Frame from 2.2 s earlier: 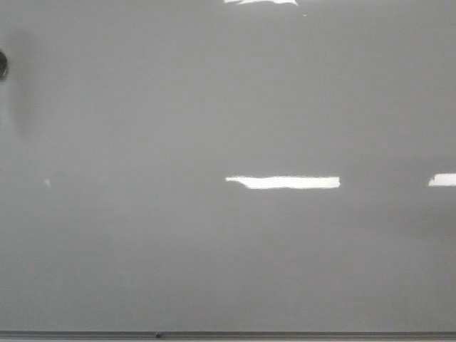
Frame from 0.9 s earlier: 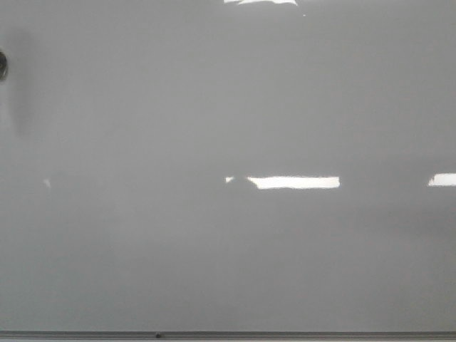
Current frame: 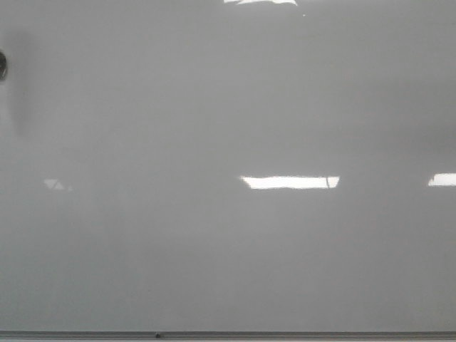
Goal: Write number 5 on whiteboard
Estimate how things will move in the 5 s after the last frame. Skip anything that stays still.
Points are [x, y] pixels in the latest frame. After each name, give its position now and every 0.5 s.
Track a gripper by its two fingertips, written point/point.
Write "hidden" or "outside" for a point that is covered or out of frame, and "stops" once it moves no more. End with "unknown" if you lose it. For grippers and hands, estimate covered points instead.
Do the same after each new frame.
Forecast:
whiteboard marker with taped magnet: [1, 66] [1, 66] [1, 66] [1, 66] [1, 66] [1, 67] [1, 65] [19, 54] [68, 34] [169, 38] [174, 40]
left gripper: outside outside outside outside outside outside [9, 82]/[3, 78] [15, 68]/[14, 67] [50, 73]/[51, 57] [141, 91]/[142, 73] [145, 95]/[146, 77]
right gripper: outside outside outside outside outside outside outside outside outside [405, 54]/[382, 17] [286, 4]/[248, 1]

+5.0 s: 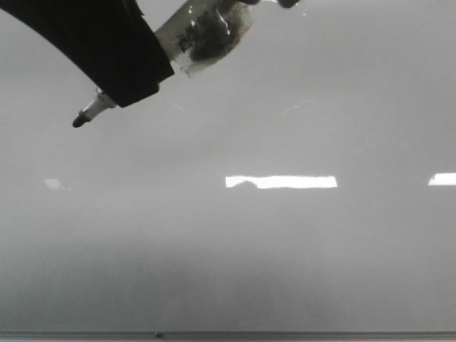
whiteboard marker with taped magnet: [174, 40] [199, 41] [225, 42] [320, 29] [421, 6] [382, 5] [349, 12] [330, 39] [323, 82] [329, 90] [343, 73]
left gripper: [145, 95]/[146, 77] [131, 87]/[140, 66] [117, 78]/[134, 56] [108, 73]/[131, 50] outside outside outside outside outside outside outside
right gripper: [286, 4]/[248, 1] [292, 15]/[259, 5] [297, 26]/[270, 9] [301, 33]/[276, 11] outside [417, 11]/[404, 5] [372, 19]/[364, 9] [352, 56]/[342, 45] [348, 110]/[336, 97] [355, 124]/[343, 108] [367, 110]/[355, 94]

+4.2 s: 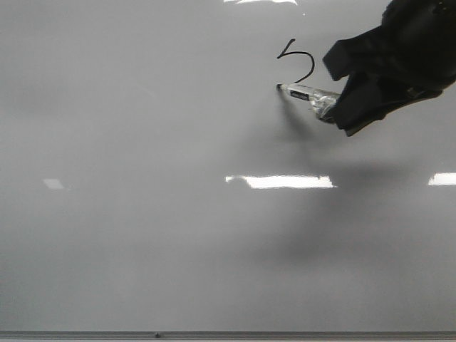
whiteboard marker with taped magnet: [321, 100] [335, 83] [349, 67] [363, 50] [367, 54] [370, 59] [369, 64] [364, 69] [185, 43] hidden hidden
left gripper: outside outside outside outside outside [172, 63]/[191, 31] [249, 91]/[267, 63] [324, 119]/[341, 94] [154, 70]/[149, 58] outside outside
right gripper: [347, 132]/[335, 117] [360, 118]/[347, 103] [372, 105]/[360, 89] [385, 91]/[373, 75] [416, 100]/[403, 73] [447, 108]/[433, 71] [448, 110]/[436, 71] [449, 111]/[438, 70] outside outside outside

